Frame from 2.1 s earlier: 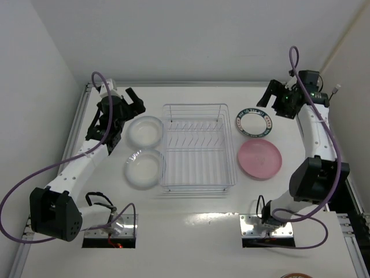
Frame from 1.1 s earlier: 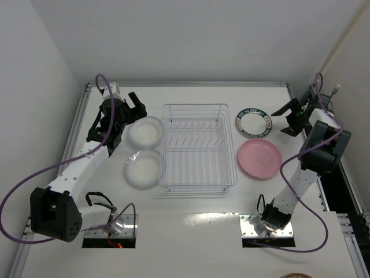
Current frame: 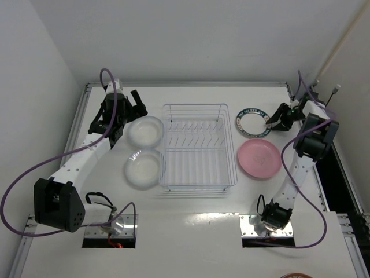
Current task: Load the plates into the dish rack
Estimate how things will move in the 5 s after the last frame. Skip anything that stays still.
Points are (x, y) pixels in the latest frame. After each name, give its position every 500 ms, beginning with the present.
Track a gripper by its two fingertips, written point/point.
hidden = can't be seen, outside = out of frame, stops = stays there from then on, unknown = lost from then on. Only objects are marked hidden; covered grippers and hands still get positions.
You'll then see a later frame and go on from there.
white plate with green lettered rim: (254, 123) (253, 123) (256, 120) (266, 104) (247, 107) (234, 118) (232, 123) (226, 124) (223, 126) (221, 129) (221, 129)
robot's left gripper: (125, 112)/(144, 106) (126, 113)/(144, 107) (125, 114)/(144, 107) (125, 114)/(144, 108) (123, 118)/(142, 111) (120, 122)/(140, 115) (116, 124)/(136, 116) (115, 124)/(135, 117) (115, 128)/(135, 120) stops
robot's right gripper: (267, 124)/(271, 128) (266, 130)/(267, 131) (269, 125)/(269, 125) (283, 106)/(283, 106) (264, 109)/(264, 109) (254, 116)/(254, 116) (246, 121)/(246, 121) (236, 121)/(236, 121) (229, 123)/(230, 123) (223, 119)/(245, 120) (276, 139)/(295, 152)

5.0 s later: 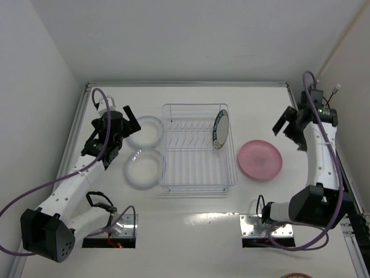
pink plate: (260, 160) (260, 160) (259, 160) (260, 156) (272, 126) (238, 83) (225, 103) (219, 115) (220, 119) (221, 121) (224, 119)
robot's left gripper: (115, 128)/(135, 120) (117, 128)/(136, 121) (117, 127)/(137, 120) (118, 127)/(138, 120) (121, 122)/(141, 116) (120, 122)/(140, 115) (115, 127)/(135, 119) stops
robot's right gripper: (276, 134)/(296, 147) (268, 165)/(283, 181) (267, 172)/(277, 184) (270, 174)/(271, 175) (289, 143)/(289, 143) (262, 96)/(262, 96) (245, 109)/(245, 109) (239, 122)/(239, 122) (241, 117)/(241, 117) (238, 132)/(238, 132) (243, 128)/(243, 128)

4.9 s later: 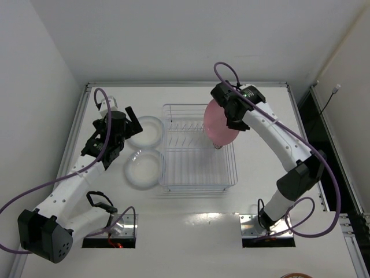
pink plate: (222, 120) (233, 111) (222, 112) (216, 114) (218, 119) (219, 118) (218, 113) (219, 108) (219, 105) (220, 106) (220, 108)
robot's left gripper: (117, 130)/(137, 122) (117, 130)/(137, 122) (117, 130)/(138, 123) (118, 131)/(139, 124) (118, 131)/(139, 124) (120, 132)/(140, 125) (140, 129)/(159, 128) (153, 132)/(170, 132) (162, 129)/(176, 128) (166, 121)/(167, 121) (165, 122)/(165, 122)
robot's right gripper: (240, 128)/(241, 128) (251, 121)/(251, 121) (237, 122)/(237, 122) (229, 123)/(230, 123) (234, 129)/(234, 129) (236, 128)/(236, 128) (235, 119)/(235, 119) (234, 106)/(234, 106) (236, 106)/(236, 106) (238, 112)/(239, 112) (237, 113)/(238, 113)

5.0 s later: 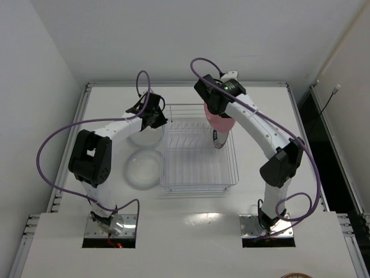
white plate with green lettered rim: (221, 129) (220, 125) (218, 120) (217, 118) stops
pink plate: (220, 108) (220, 111) (217, 115) (217, 114) (218, 112) (217, 112) (217, 115) stops
robot's left gripper: (165, 122)/(165, 122) (163, 123)/(164, 123) (161, 125)/(161, 124) (161, 125)/(162, 124) (161, 125)/(162, 124) (160, 126)/(161, 125) (161, 127)/(161, 126) (160, 127)/(161, 126) (160, 129)/(161, 128) (161, 130)/(162, 130) (162, 133)/(162, 132)
robot's right gripper: (237, 113)/(237, 113) (238, 114)/(238, 114) (233, 116)/(234, 116) (233, 115)/(233, 115) (233, 114)/(233, 114) (234, 112)/(234, 112) (231, 116)/(231, 116) (228, 116)/(228, 116) stops

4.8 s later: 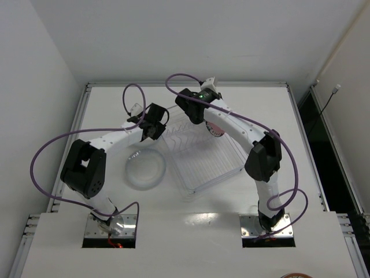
pink plate: (216, 113) (215, 120) (213, 121) (210, 118) (212, 114) stops
white wire dish rack: (205, 144) (205, 144) (205, 143) (206, 142) (205, 138) (204, 135) (202, 134) (201, 134) stops
robot's left gripper: (162, 132)/(162, 132) (162, 133)/(162, 132) (162, 133)/(162, 132) (162, 131)/(162, 131) (163, 122)/(164, 122) (165, 115)/(166, 115) (164, 111)/(176, 105) (146, 116)/(160, 109) (136, 134)/(153, 129) (130, 134)/(144, 132) (140, 135)/(142, 135)
robot's right gripper: (230, 114)/(230, 114) (224, 125)/(224, 125) (213, 128)/(225, 125) (216, 113)/(233, 110) (238, 131)/(256, 133) (235, 147)/(245, 149) (237, 149)/(246, 150) (240, 155)/(241, 155) (232, 157)/(242, 157) (234, 156)/(242, 156) (237, 155)/(243, 156)

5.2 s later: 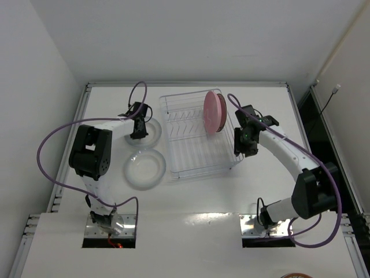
small white plate: (143, 133) (130, 136) (127, 137) (127, 137) (127, 137) (127, 137) (127, 136) (133, 131) (135, 127) (145, 109) (162, 81)
robot's left gripper: (140, 137)/(140, 137) (122, 135)/(122, 135) (121, 130)/(132, 125) (140, 129)/(156, 127) (133, 137)/(149, 135) (140, 140)/(148, 139) (141, 135)/(144, 135) (142, 120)/(143, 120) (140, 114)/(140, 114) (142, 93)/(142, 93) (175, 67)/(175, 67)

